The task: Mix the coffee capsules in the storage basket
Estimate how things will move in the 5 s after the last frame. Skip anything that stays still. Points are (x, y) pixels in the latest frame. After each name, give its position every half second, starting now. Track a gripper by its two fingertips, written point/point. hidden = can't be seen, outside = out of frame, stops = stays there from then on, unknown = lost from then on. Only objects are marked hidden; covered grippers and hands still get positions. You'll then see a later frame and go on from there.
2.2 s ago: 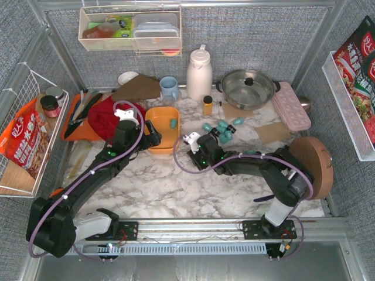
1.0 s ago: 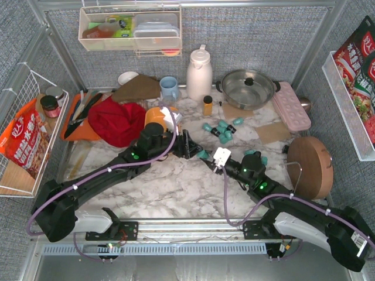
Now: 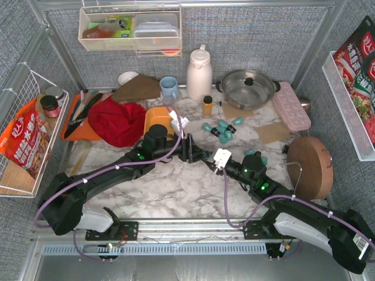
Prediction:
teal coffee capsule: (206, 155) (206, 155) hidden hidden hidden hidden (165, 121) (165, 121) hidden (165, 121) (165, 121)
robot's left gripper: (202, 151)/(208, 155) (204, 152)/(208, 154) (193, 142)/(200, 144) (159, 129)/(166, 127) (157, 118)/(164, 116) (159, 121)/(166, 119) (156, 121)/(171, 117) (152, 120)/(167, 115) (157, 129)/(173, 125) (159, 132)/(175, 128) (159, 130)/(175, 127)
robot's right gripper: (201, 158)/(204, 152) (201, 158)/(204, 152) (200, 161)/(208, 147) (214, 147)/(228, 138) (224, 146)/(237, 143) (217, 142)/(229, 139) (216, 139)/(226, 136) (216, 140)/(226, 138) (217, 138)/(226, 136) (218, 138)/(225, 137) (220, 137)/(227, 136)

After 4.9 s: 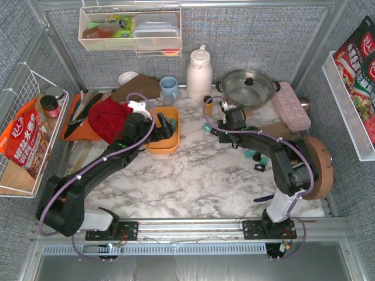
teal coffee capsule: hidden (214, 146) (211, 147) (207, 149) (209, 149) (209, 150) (208, 149) (203, 145) hidden hidden hidden
robot's left gripper: (159, 131)/(175, 128) (163, 129)/(179, 127) (180, 132)/(193, 133) (194, 140)/(203, 143) (202, 144)/(209, 147) (207, 145)/(211, 148) (208, 146)/(211, 148) (205, 143)/(208, 145) (180, 131)/(185, 132) (154, 125)/(160, 124) (155, 122)/(160, 121)
robot's right gripper: (220, 138)/(227, 137) (212, 144)/(218, 141) (202, 153)/(206, 146) (203, 152)/(207, 145) (203, 152)/(207, 144) (203, 152)/(207, 144) (203, 153)/(208, 143) (202, 157)/(214, 137) (209, 148)/(225, 131) (228, 133)/(249, 128) (237, 135)/(258, 136)

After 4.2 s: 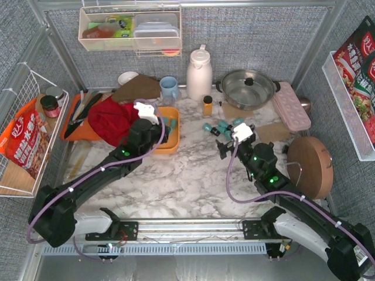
robot's left gripper: (164, 128)/(170, 128) (155, 123)/(160, 122) (154, 123)/(159, 122) (149, 124)/(165, 120) (146, 120)/(164, 117) (145, 126)/(162, 123) (145, 130)/(162, 127) (140, 131)/(156, 125) (136, 135)/(152, 127) (135, 135)/(152, 127) (145, 134)/(160, 129)
robot's right gripper: (217, 139)/(236, 127) (235, 132)/(256, 132) (235, 137)/(256, 138) (231, 140)/(247, 140) (228, 137)/(237, 137) (225, 134)/(233, 135) (225, 136)/(232, 136) (225, 134)/(232, 135) (224, 135)/(232, 135) (226, 137)/(232, 137) (228, 137)/(234, 136)

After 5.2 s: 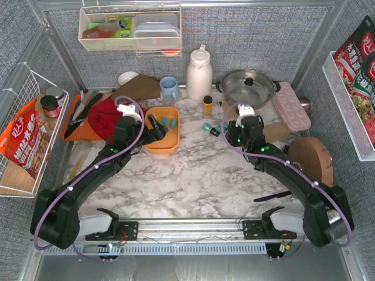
robot's left gripper: (152, 133)/(167, 128) (171, 129)/(187, 129) (182, 134)/(195, 138) (199, 144)/(209, 152) (204, 146)/(213, 152) (207, 148)/(215, 153) (209, 151)/(215, 155) (208, 149)/(214, 153) (201, 144)/(208, 147) (170, 135)/(179, 135) (147, 120)/(155, 117)
robot's right gripper: (227, 134)/(233, 133) (212, 146)/(217, 142) (206, 154)/(209, 149) (205, 155)/(209, 149) (205, 157)/(208, 150) (205, 156)/(209, 150) (206, 156)/(209, 150) (204, 160)/(212, 145) (205, 159)/(217, 140) (218, 143)/(237, 133) (225, 139)/(245, 132)

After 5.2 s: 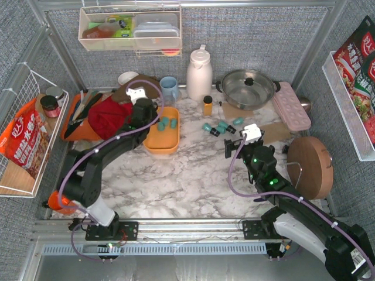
black coffee capsule: (215, 132) (215, 132) (215, 132) (215, 132) hidden hidden hidden hidden (216, 143) (215, 147) (216, 149)
robot's left gripper: (148, 115)/(156, 112) (152, 116)/(159, 113) (149, 119)/(164, 114) (143, 119)/(160, 113) (142, 133)/(159, 127) (144, 136)/(160, 131) (145, 137)/(161, 131) (147, 135)/(163, 129) (165, 131)/(181, 130) (195, 137)/(209, 142) (206, 143)/(219, 148)
robot's right gripper: (225, 139)/(246, 133) (225, 139)/(245, 133) (225, 141)/(245, 135) (219, 138)/(232, 133) (210, 134)/(219, 130) (210, 133)/(218, 130) (208, 135)/(216, 133) (212, 137)/(216, 136) (213, 145)/(217, 143) (212, 150)/(215, 145) (211, 151)/(214, 146)

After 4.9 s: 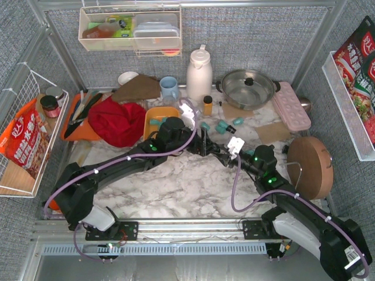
black coffee capsule: (216, 149) (216, 149) (216, 149) hidden hidden hidden hidden (162, 135) stops
robot's left gripper: (205, 142)/(218, 147) (211, 143)/(220, 147) (213, 144)/(219, 146) (203, 136)/(210, 138) (159, 129)/(167, 128) (154, 128)/(161, 127) (155, 129)/(164, 128) (148, 129)/(166, 125) (145, 127)/(162, 121) (146, 129)/(163, 124) (149, 130)/(165, 125)
robot's right gripper: (211, 151)/(214, 146) (211, 151)/(214, 146) (211, 151)/(215, 145) (209, 155)/(219, 139) (213, 142)/(230, 130) (226, 137)/(246, 133) (222, 138)/(241, 134) (214, 137)/(232, 132) (202, 127)/(212, 122) (203, 129)/(210, 126) (202, 127)/(209, 124)

